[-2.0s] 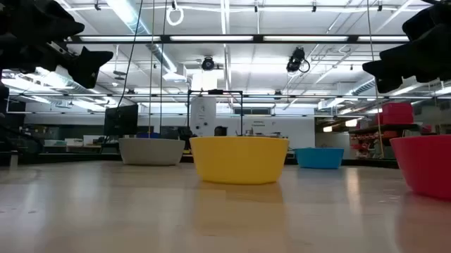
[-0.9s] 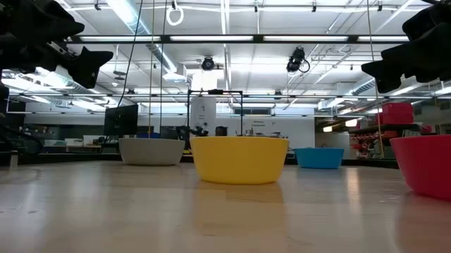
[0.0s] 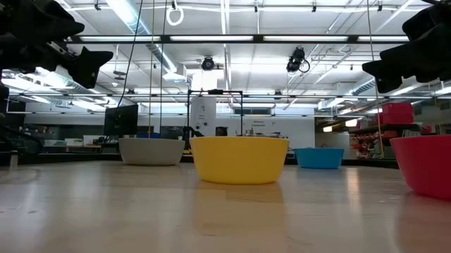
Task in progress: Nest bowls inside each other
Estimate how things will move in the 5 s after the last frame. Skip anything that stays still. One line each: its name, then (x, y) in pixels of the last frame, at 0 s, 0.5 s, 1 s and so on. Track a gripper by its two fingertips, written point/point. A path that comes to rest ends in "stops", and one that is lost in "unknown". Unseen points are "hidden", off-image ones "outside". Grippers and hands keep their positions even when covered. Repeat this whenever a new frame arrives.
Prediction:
robot's left gripper: (109, 56)/(82, 30) (112, 56)/(89, 32) (114, 56)/(91, 32) (118, 59)/(102, 36) (125, 72)/(116, 57) (149, 87)/(148, 81) (157, 99)/(160, 97) (141, 92)/(144, 89) (127, 84)/(125, 74) (125, 73)/(125, 59) (125, 80)/(123, 67)
robot's right gripper: (381, 59)/(363, 70) (382, 58)/(362, 71) (380, 46)/(361, 59) (377, 46)/(361, 59) (341, 77)/(335, 86) (270, 96)/(270, 99) (281, 112)/(284, 113) (301, 126)/(302, 128) (297, 113)/(298, 116) (294, 107)/(295, 111) (294, 107)/(295, 111)

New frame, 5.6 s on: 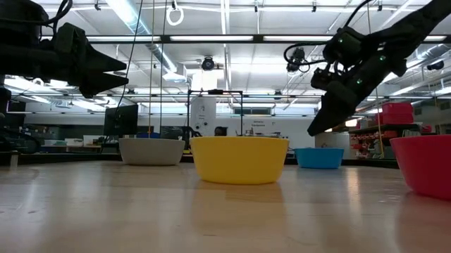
blue bowl: (319, 158) (319, 158) (315, 157) (287, 134) (235, 117) (178, 101) (158, 120) (164, 124) hidden hidden hidden
robot's right gripper: (308, 133)/(310, 136) (308, 154)/(311, 155) (303, 153)/(304, 153) (279, 128)/(279, 128) (223, 101)/(223, 101) (173, 86)/(173, 86) (153, 104)/(153, 104) (158, 111)/(158, 111) (160, 115)/(161, 116) (159, 115)/(163, 117) (154, 116)/(155, 119)

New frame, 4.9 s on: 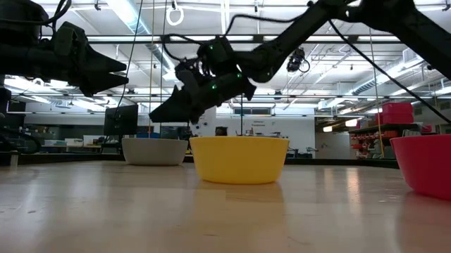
yellow bowl: (239, 160) (239, 160) (239, 160) (239, 160) (239, 160) (237, 158) (229, 149) (220, 140) (193, 128) (162, 116) (156, 125)
robot's left gripper: (125, 81)/(123, 69) (126, 90)/(124, 79) stops
robot's right gripper: (151, 117)/(153, 120) (178, 111)/(178, 114) (238, 114)/(238, 122) (246, 122)/(244, 130) (252, 144)/(252, 151) (251, 144)/(251, 149) (251, 150)/(251, 154) (235, 140)/(235, 140) (204, 96)/(204, 96) (174, 100)/(174, 100) (170, 123)/(170, 123)

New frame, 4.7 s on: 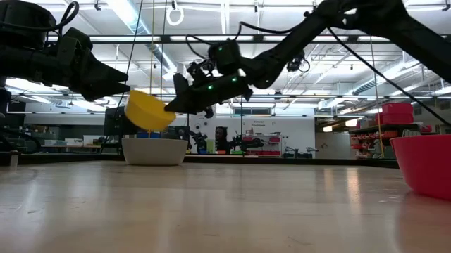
yellow bowl: (149, 111) (158, 132) (159, 141) hidden hidden hidden hidden hidden hidden hidden hidden
robot's right gripper: (164, 109)/(164, 109) (172, 126)/(172, 126) (169, 131)/(172, 133) (160, 115)/(169, 120) (153, 114)/(160, 116) (230, 106)/(236, 107) (329, 105)/(330, 114) (412, 125)/(406, 135) (445, 143)/(435, 148) outside/(448, 151) (441, 156)/(432, 159)

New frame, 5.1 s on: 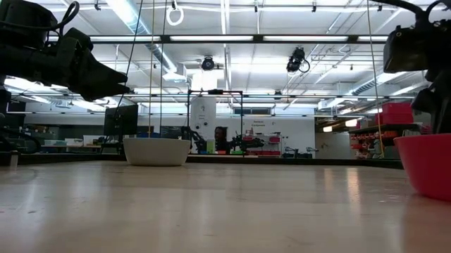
red bowl: (430, 166) (397, 159) (246, 85) (211, 95) (176, 105) (164, 114) (168, 123) (163, 138) (158, 148) stops
robot's left gripper: (126, 89)/(123, 79) (126, 89)/(123, 79) (125, 90)/(123, 81) (126, 97)/(123, 89) (126, 100)/(123, 92) stops
robot's right gripper: (440, 157)/(437, 158) (381, 138)/(381, 138) (260, 83)/(260, 83) (208, 92)/(208, 92) (176, 105)/(176, 105) (180, 116)/(180, 116) (183, 124)/(183, 124) (180, 123)/(184, 125) (170, 106)/(176, 110) (171, 42)/(173, 47) (274, 39)/(272, 46)

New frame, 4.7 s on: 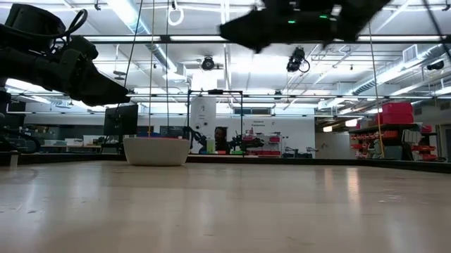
robot's left gripper: (126, 100)/(123, 92) (126, 100)/(123, 92) (126, 100)/(123, 92) (125, 101)/(123, 93) (125, 101)/(123, 93) (126, 99)/(125, 91) (127, 98)/(126, 86) (126, 100)/(122, 84) (90, 128)/(81, 105) (56, 116)/(37, 78) (52, 73)/(7, 23)
robot's right gripper: (216, 29)/(216, 35) (291, 59)/(288, 64) (327, 56)/(319, 62) (349, 57)/(339, 63) (352, 66)/(347, 70) (349, 73)/(344, 76) (349, 73)/(344, 76) (349, 72)/(344, 76) (354, 71)/(346, 76) (354, 71)/(346, 76) (353, 80)/(345, 85)

